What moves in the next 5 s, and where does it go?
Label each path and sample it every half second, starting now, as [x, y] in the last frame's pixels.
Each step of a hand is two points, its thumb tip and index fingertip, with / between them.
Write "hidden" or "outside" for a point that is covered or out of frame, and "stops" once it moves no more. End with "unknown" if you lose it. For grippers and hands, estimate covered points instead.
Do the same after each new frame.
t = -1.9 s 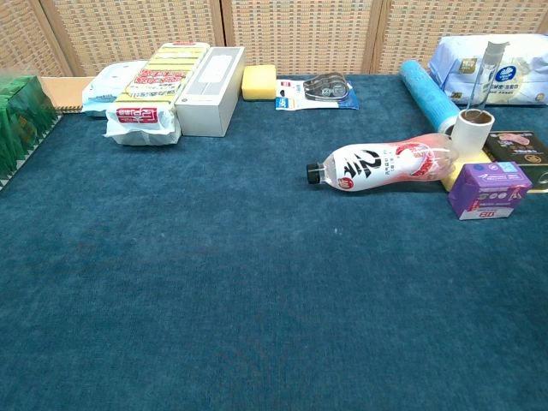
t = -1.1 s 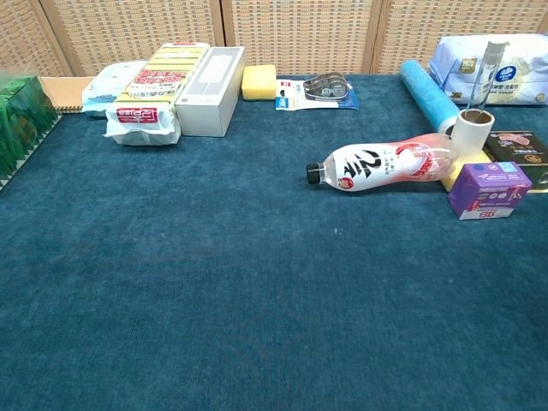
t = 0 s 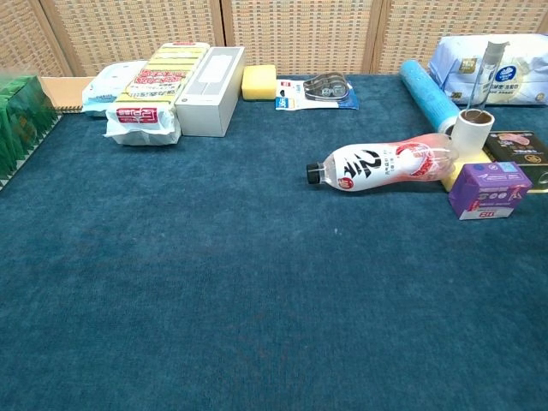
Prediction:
clear glass test tube with white stopper: [480, 96] [480, 96] [478, 94] [471, 94] [469, 92] [470, 92] [470, 92] [473, 94] [475, 95] [478, 95] [482, 94]
right robot hand: outside [523, 115]/[519, 50] [509, 118]/[503, 58] [491, 119]/[484, 62] [482, 115]/[476, 62] [476, 116]/[474, 64] [471, 121]/[466, 77] [469, 122]/[467, 89] [466, 118]/[470, 93] [466, 108]/[473, 87] [465, 102]/[477, 84]

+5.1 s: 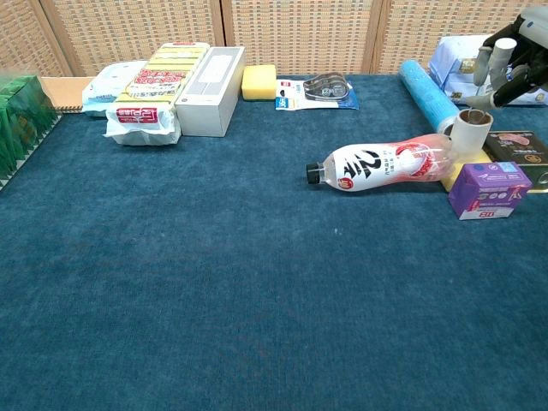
clear glass test tube with white stopper: [483, 94] [487, 86] [494, 74] [501, 58] [511, 54] [546, 45] [546, 74] hidden [546, 72] [546, 102] [546, 130]
right robot hand: [465, 101]/[478, 84] [465, 89]/[482, 74] [464, 69]/[490, 56] [468, 50]/[496, 39] [485, 25]/[517, 11] outside outside outside outside outside outside

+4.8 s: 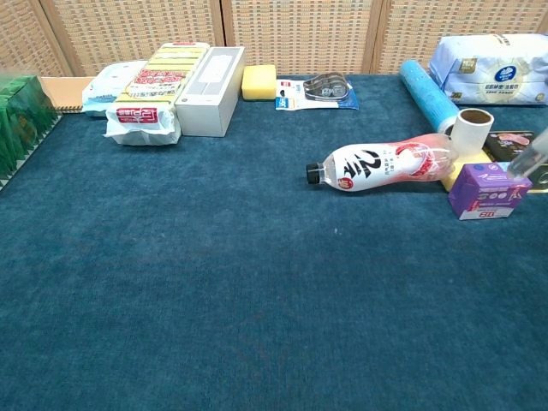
clear glass test tube with white stopper: [546, 108] [546, 164] [545, 159] [506, 94] [476, 53] [475, 35] [487, 35] [494, 45] [494, 55] [488, 64] [482, 69]
right robot hand: outside [527, 148]/[546, 124] [502, 150]/[545, 127] [467, 70]/[512, 47] [439, 22]/[479, 6] [439, 7]/[472, 0] [451, 12]/[482, 3] [460, 26]/[489, 9] [461, 40]/[488, 24] [453, 57]/[479, 41] [448, 65]/[472, 50]

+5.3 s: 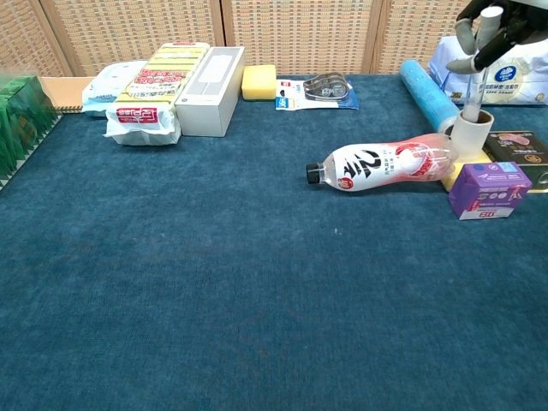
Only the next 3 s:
clear glass test tube with white stopper: [479, 71] [476, 82] [481, 89] [491, 90] [487, 93] [475, 92] [475, 92]
right robot hand: [447, 66]/[470, 52] [446, 77]/[467, 67] [453, 85]/[467, 73] [465, 89]/[462, 63] [469, 101]/[456, 51] [492, 102]/[476, 37] [544, 84]/[528, 12]

